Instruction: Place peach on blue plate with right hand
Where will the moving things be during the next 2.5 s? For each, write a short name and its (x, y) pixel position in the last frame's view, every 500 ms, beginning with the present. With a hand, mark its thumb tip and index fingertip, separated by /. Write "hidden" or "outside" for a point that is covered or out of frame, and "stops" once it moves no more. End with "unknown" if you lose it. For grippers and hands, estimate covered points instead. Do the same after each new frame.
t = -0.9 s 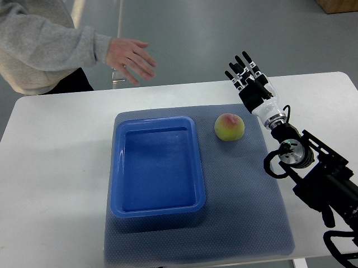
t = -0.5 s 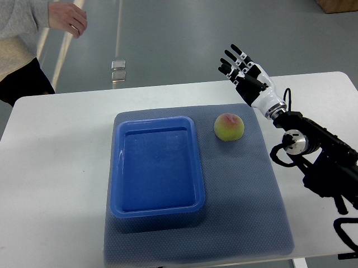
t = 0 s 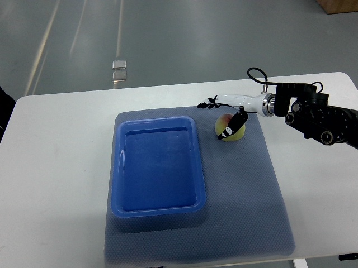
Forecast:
yellow-red peach: (229, 127) (201, 133) (173, 139) (150, 145) (153, 150) (154, 154)
black and white robot hand (right): (219, 137)/(199, 106) (195, 145)/(175, 118) (171, 153)/(151, 131) (155, 148)/(138, 127) (174, 93)/(169, 62) (189, 48)/(194, 9)

